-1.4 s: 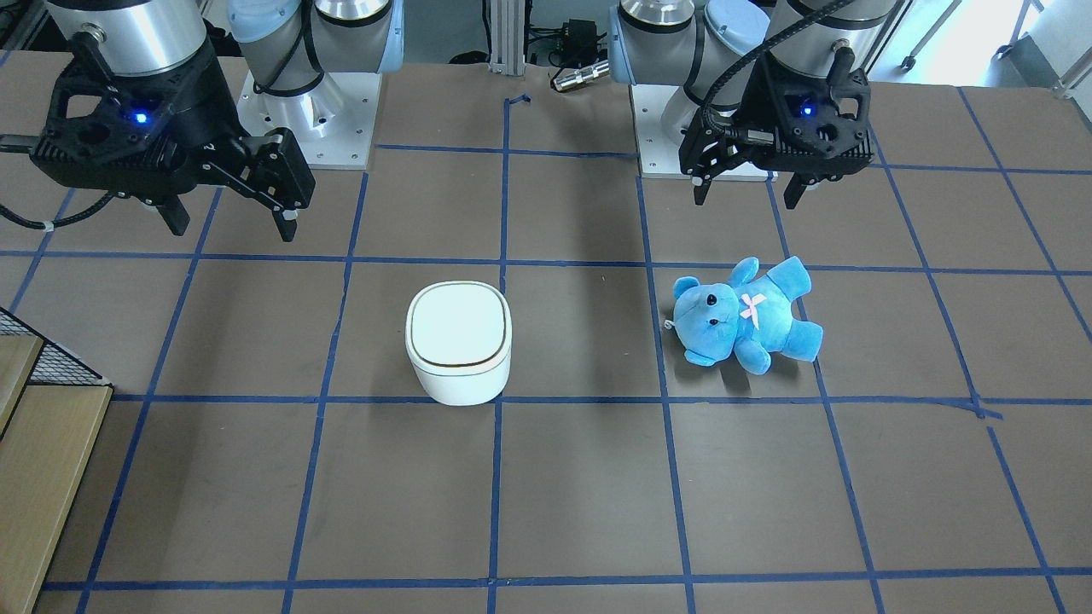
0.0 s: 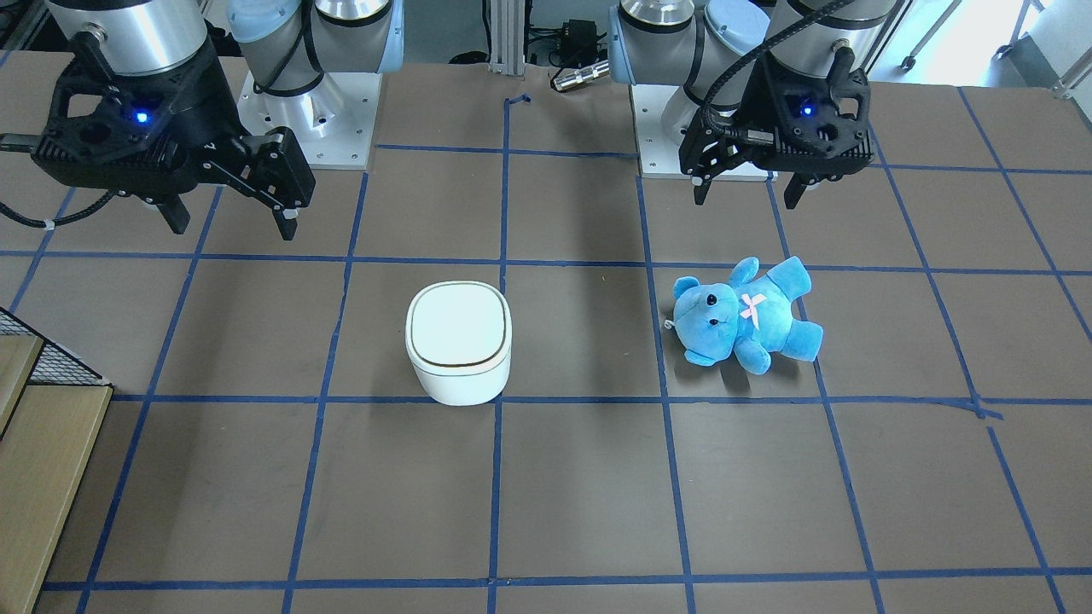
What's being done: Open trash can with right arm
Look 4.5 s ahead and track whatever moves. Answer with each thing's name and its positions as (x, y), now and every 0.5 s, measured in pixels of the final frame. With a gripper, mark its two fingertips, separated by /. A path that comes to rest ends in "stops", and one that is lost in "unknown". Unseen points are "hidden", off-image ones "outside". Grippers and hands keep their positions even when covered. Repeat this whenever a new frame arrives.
robot's right gripper: (286, 233)/(187, 225) (286, 233)/(187, 225) (301, 269)/(227, 262) (381, 310)/(377, 310) (418, 323)/(418, 323) (424, 322)/(423, 322) (429, 304)/(394, 302) (379, 261)/(290, 253) (354, 253)/(263, 246) (355, 253)/(263, 246)

